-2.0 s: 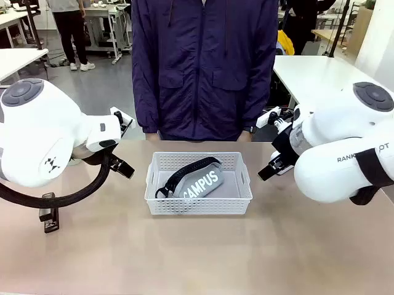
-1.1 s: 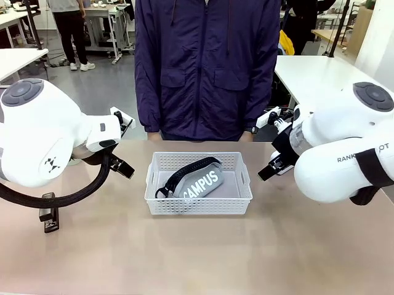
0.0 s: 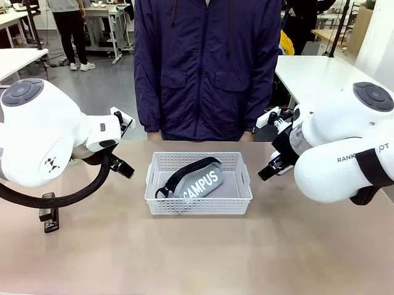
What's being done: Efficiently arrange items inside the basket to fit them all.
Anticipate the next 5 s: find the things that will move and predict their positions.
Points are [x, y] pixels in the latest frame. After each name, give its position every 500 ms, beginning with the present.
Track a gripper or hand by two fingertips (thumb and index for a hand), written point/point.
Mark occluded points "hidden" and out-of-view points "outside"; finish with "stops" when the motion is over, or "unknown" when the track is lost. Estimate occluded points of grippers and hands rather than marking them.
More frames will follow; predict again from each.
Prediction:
grey CAMPUS pencil case: [194, 180] [194, 180] [194, 180] [194, 180] [197, 173] [206, 165] [220, 175] [223, 177] stops
hand on the left: [163, 148]/[159, 156] [162, 143]/[158, 151] [162, 137]/[158, 144] [181, 147]/[165, 166] [196, 160]/[174, 175] [208, 152]/[199, 166] [226, 173]/[224, 192] [210, 164]/[206, 178] [165, 140]/[160, 146] [141, 148]/[138, 157] [142, 149]/[139, 157]
hand on the right: [236, 147]/[240, 155] [236, 144]/[240, 152] [234, 139]/[238, 145] [210, 143]/[216, 154] [202, 153]/[207, 163] [210, 150]/[215, 158] [216, 162]/[224, 173] [218, 156]/[225, 166] [218, 140]/[221, 147] [207, 143]/[211, 152] [212, 143]/[215, 152]
robot's left gripper: [129, 177]/[108, 163] [125, 184]/[104, 171] [67, 131]/[48, 141] outside outside outside outside stops
robot's right gripper: [281, 161]/[261, 176] [290, 167]/[269, 176] [344, 144]/[336, 126] outside outside outside outside [393, 155]/[374, 135] [334, 138]/[309, 133] [316, 135]/[292, 137] [305, 139]/[283, 142]

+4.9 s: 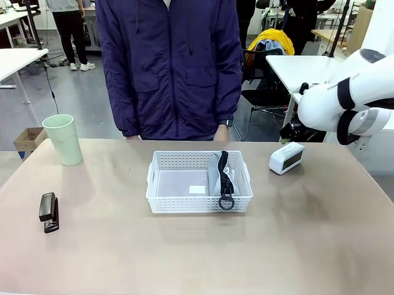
hand on the left: [142, 149]/[139, 157] [141, 148]/[137, 157] [143, 147]/[140, 156] [148, 147]/[144, 155] [155, 146]/[151, 154] [158, 145]/[154, 153] [160, 145]/[156, 153] [161, 145]/[156, 154] [160, 146]/[156, 155] stops
hand on the right: [212, 143]/[215, 152] [212, 143]/[215, 152] [214, 144]/[217, 152] [218, 144]/[221, 153] [225, 143]/[228, 152] [226, 143]/[230, 151] [228, 143]/[231, 152] [228, 144]/[232, 153] stops
robot's right gripper: [306, 137]/[283, 139] [311, 142]/[288, 144] [308, 144]/[286, 147] [298, 132]/[282, 141] [301, 143]/[306, 160] [293, 140]/[304, 157] [291, 142]/[303, 159] [283, 142]/[297, 158] [277, 143]/[293, 158] [276, 152]/[294, 166] [278, 155]/[294, 168]

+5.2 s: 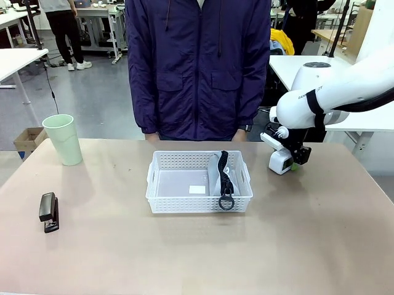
white digital clock: [287, 158] [284, 157] [289, 152] [292, 155] [296, 165] [294, 171] [273, 168] [231, 162] [199, 162] [187, 167] [187, 175]
hand on the left: [161, 149]/[157, 157] [161, 150]/[158, 158] [163, 150]/[159, 158] [163, 150]/[159, 158] [163, 150]/[159, 158] [163, 150]/[159, 158] [163, 149]/[159, 157] [163, 148]/[159, 156] [164, 148]/[160, 156] [166, 146]/[163, 154] [169, 145]/[166, 153]
robot's right gripper: [278, 156]/[292, 167] [284, 162]/[286, 163] [281, 157]/[291, 166] [295, 152]/[306, 163] [296, 172]/[307, 186] [295, 167]/[306, 181] [270, 169]/[278, 183] [227, 165]/[224, 178] [202, 160]/[195, 173] [190, 166]/[184, 178] [190, 174]/[185, 186]

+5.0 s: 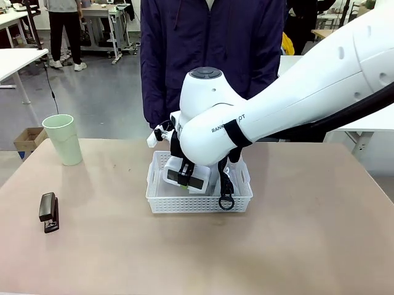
white digital clock: [187, 175] [186, 177] [186, 180] [186, 180] [186, 180] [186, 180] [185, 181] [184, 193] stops
hand on the left: [169, 145]/[166, 153] [171, 146]/[167, 154] [173, 146]/[169, 154] [172, 146]/[168, 154] [172, 143]/[169, 151] [181, 128]/[183, 138] [184, 143]/[172, 163] [184, 161]/[161, 185] [184, 154]/[165, 177] [181, 139]/[169, 158] [163, 139]/[157, 145]
hand on the right: outside outside outside outside outside [206, 120]/[200, 132] [201, 143]/[205, 166] [199, 154]/[205, 182] [201, 148]/[203, 176] [203, 136]/[204, 159] [211, 139]/[216, 145]
robot's left gripper: outside outside outside outside outside outside outside outside outside outside [1, 110]/outside
robot's right gripper: [190, 174]/[185, 186] [190, 178]/[185, 189] [190, 178]/[185, 190] [194, 172]/[185, 191] [209, 150]/[198, 169] [285, 159]/[284, 171] [380, 192]/[387, 174] [380, 198]/[387, 174] stops

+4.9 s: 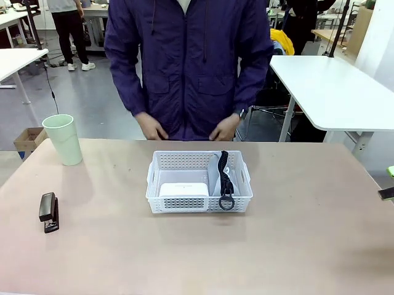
hand on the left: [167, 138]/[161, 143] [148, 146]/[145, 155] [148, 147]/[144, 156] [148, 148]/[144, 157] [151, 147]/[147, 155] [160, 148]/[156, 156] [166, 148]/[162, 156] [168, 146]/[165, 154] stops
hand on the right: [211, 138]/[215, 143] [215, 143]/[219, 151] [215, 143]/[219, 152] [216, 144]/[220, 153] [219, 144]/[223, 153] [228, 145]/[232, 154] [233, 146]/[236, 155] stops
robot's left gripper: outside [49, 148]/[18, 160] [32, 180]/outside [31, 180]/outside [41, 185]/[7, 183] [53, 197]/[21, 194] [57, 200]/[24, 202] [61, 183]/[27, 200] [63, 187]/[28, 203] [63, 196]/[27, 211] [61, 209]/[25, 223]

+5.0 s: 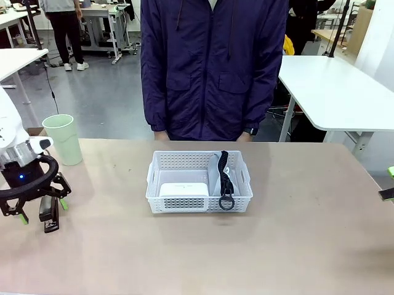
black stapler: [49, 212] [49, 212] [50, 212] [51, 209] [49, 205] [24, 173] [2, 179] [16, 174] [75, 150] [159, 154] [163, 154]
robot's left gripper: [61, 209]/[25, 223] [62, 217]/[28, 229] [61, 217]/[38, 224] [59, 217]/[44, 222] [56, 209]/[42, 214] [37, 175]/[26, 179] outside [6, 188]/outside [75, 151]/[67, 152] [166, 163]/[160, 158] [166, 159]/[160, 155]

